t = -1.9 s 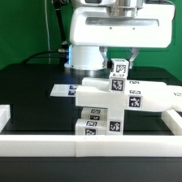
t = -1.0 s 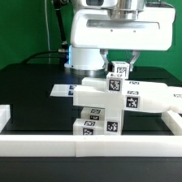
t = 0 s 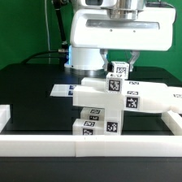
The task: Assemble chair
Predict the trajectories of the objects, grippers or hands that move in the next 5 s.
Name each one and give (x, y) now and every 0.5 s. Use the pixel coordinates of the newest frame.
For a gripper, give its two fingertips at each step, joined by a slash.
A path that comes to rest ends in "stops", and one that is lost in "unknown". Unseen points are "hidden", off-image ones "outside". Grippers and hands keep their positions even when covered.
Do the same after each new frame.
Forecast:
white tagged cube nut: (120, 70) (117, 70) (115, 71) (115, 71) (115, 71) (115, 71) (115, 71) (115, 71) (116, 71) stops
gripper: (111, 70)/(125, 71) (112, 70)/(126, 71) (113, 70)/(125, 72) (114, 70)/(127, 73) (108, 70)/(135, 73) (104, 70)/(135, 71) (101, 71)/(131, 70) (100, 72)/(126, 70) (107, 71)/(119, 71) (109, 71)/(123, 72) (111, 71)/(123, 73)

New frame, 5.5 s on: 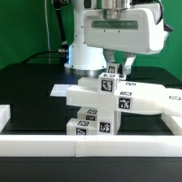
gripper: (114, 71)/(123, 73) (110, 70)/(131, 74) (105, 70)/(136, 73) (103, 71)/(135, 72) (101, 72)/(129, 71) (109, 72)/(122, 71) (110, 71)/(123, 73) (112, 71)/(123, 73) (113, 71)/(123, 73) (103, 71)/(133, 74) (102, 72)/(133, 73)

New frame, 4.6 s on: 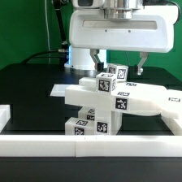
gripper: (103, 71)/(134, 74) (101, 73)/(133, 73) (104, 73)/(127, 72) (108, 73)/(121, 72) (110, 72)/(124, 74) (113, 72)/(124, 74) (107, 71)/(132, 75) (103, 72)/(136, 73) (101, 73)/(131, 72) (106, 73)/(124, 72) (109, 72)/(123, 73)

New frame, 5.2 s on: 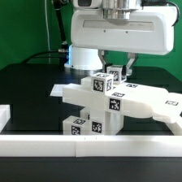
white tagged cube nut: (116, 74) (118, 75) (119, 75) (119, 75) (119, 75) (119, 75) (120, 76) (121, 76) stops
gripper: (110, 73)/(123, 74) (113, 72)/(124, 75) (108, 71)/(135, 76) (105, 73)/(137, 75) (102, 73)/(133, 72) (110, 73)/(125, 73) (113, 73)/(127, 74) (117, 73)/(126, 75) (112, 71)/(135, 76) (107, 71)/(140, 74) (106, 72)/(138, 73)

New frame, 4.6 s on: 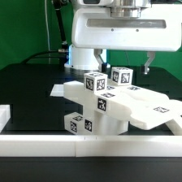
gripper: (107, 72)/(140, 74) (105, 73)/(137, 73) (114, 73)/(128, 73) (115, 73)/(129, 74) (119, 73)/(129, 75) (118, 71)/(134, 76) (111, 71)/(143, 75) (107, 71)/(140, 73) (110, 72)/(134, 72) (116, 72)/(130, 72) (118, 72)/(130, 74)

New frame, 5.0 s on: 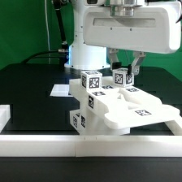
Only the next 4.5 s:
white tagged cube nut: (123, 77) (123, 78) (124, 78) (124, 78) (124, 78) (124, 78) (124, 78) (125, 78) (127, 78) (127, 78)
gripper: (118, 72)/(130, 74) (122, 71)/(130, 74) (115, 70)/(139, 74) (111, 72)/(144, 74) (108, 73)/(142, 74) (117, 73)/(132, 73) (118, 73)/(133, 74) (122, 72)/(133, 75) (126, 73)/(134, 75) (118, 72)/(144, 76)

